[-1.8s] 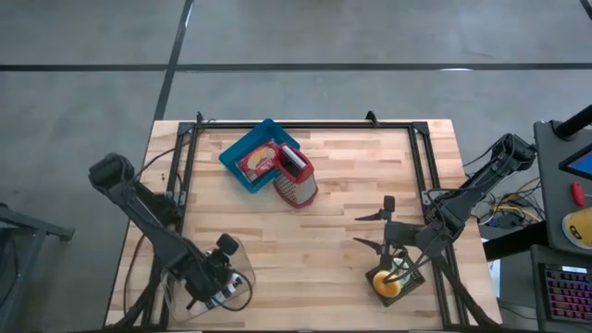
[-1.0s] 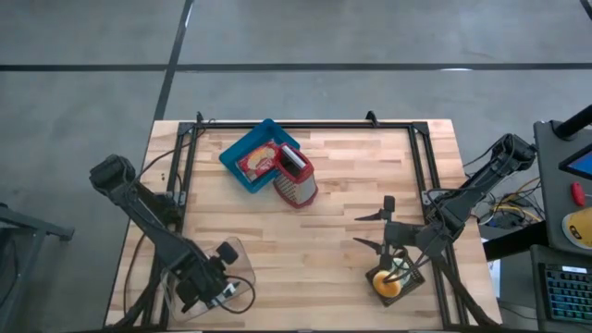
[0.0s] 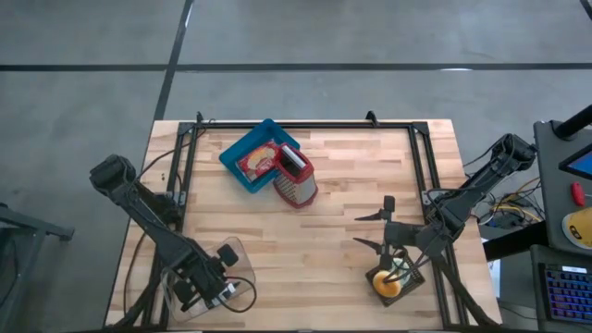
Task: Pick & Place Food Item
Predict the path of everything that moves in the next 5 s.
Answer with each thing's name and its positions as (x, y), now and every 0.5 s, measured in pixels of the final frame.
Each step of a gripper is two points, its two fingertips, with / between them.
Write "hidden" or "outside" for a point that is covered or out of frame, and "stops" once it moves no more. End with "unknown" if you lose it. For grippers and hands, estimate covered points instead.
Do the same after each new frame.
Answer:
robot's left gripper: (219, 277)/(214, 281) (226, 272)/(215, 281) (234, 273)/(222, 283) (246, 274)/(237, 287) (247, 275)/(238, 290) (221, 254)/(210, 270) (211, 243)/(200, 258) (209, 247)/(197, 261) (208, 245)/(197, 258) (214, 242)/(204, 255) (218, 238)/(209, 252)
robot's right gripper: (353, 237)/(354, 220) (353, 237)/(354, 220) (353, 237)/(354, 220) (354, 238)/(355, 221) (359, 241)/(358, 223) (394, 242)/(387, 223) (406, 256)/(396, 239) (415, 266)/(402, 250) (433, 265)/(418, 252) (435, 271)/(419, 259) (426, 274)/(411, 262)

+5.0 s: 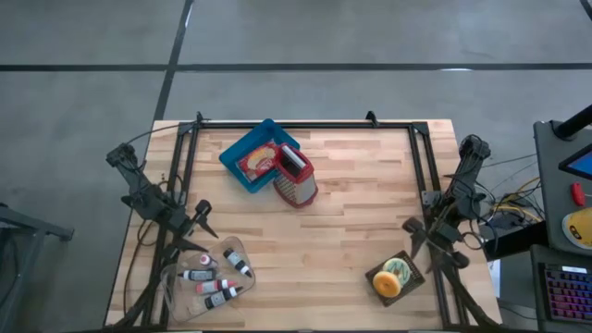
robot's left gripper: (218, 238)/(209, 252) (219, 237)/(210, 251) (220, 238)/(212, 252) (219, 241)/(210, 255) (230, 227)/(224, 241) (237, 207)/(235, 222) (233, 205)/(230, 220) stops
robot's right gripper: (426, 274)/(411, 262) (409, 262)/(398, 248) (414, 269)/(402, 256) (412, 266)/(400, 253) (384, 240)/(377, 225) (370, 217)/(368, 202) (371, 219)/(368, 203) (378, 219)/(375, 204) stops

